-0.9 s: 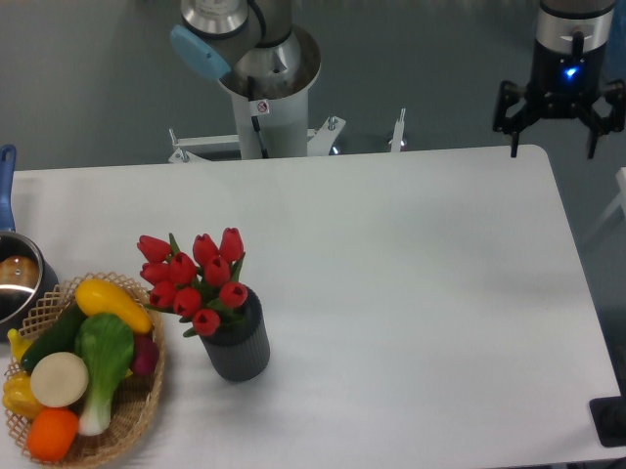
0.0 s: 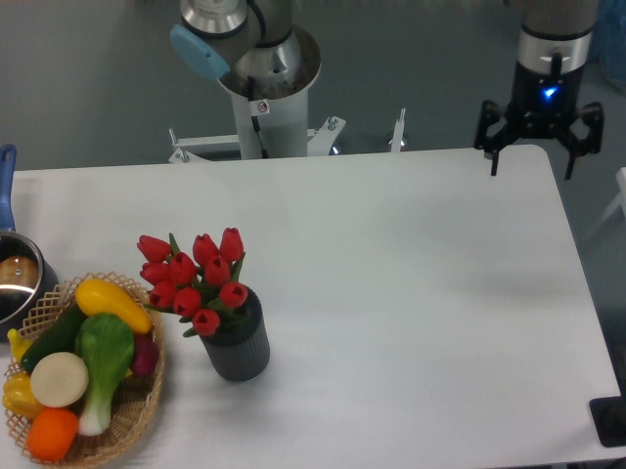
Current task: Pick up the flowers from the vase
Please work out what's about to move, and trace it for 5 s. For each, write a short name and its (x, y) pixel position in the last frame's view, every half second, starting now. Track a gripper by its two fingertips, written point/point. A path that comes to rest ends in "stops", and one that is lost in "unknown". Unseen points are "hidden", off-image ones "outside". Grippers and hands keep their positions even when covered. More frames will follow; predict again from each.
gripper: (565, 175)/(497, 172) (502, 214)/(438, 204) (416, 239)/(360, 214) (347, 257)/(296, 223) (294, 271)/(250, 231) (275, 293)/(234, 251) (264, 301)/(225, 258) (254, 304)/(217, 261) (239, 309)/(204, 264) (232, 312)/(199, 266) (226, 311)/(200, 275)

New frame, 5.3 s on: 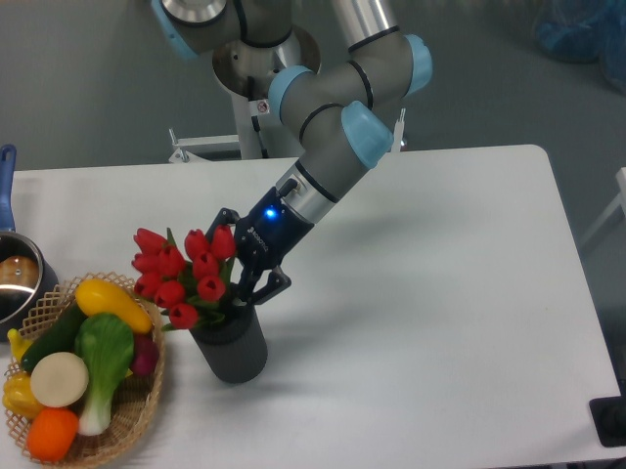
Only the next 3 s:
red tulip bouquet: (191, 285) (186, 292) (184, 288) (196, 258) (212, 222) (237, 187) (277, 162)
gripper: (222, 309)/(200, 279) (220, 314)/(203, 291) (213, 306)/(201, 291) (205, 288)/(193, 272) (213, 268)/(200, 252) (250, 219)/(234, 203) (295, 194)/(277, 178)

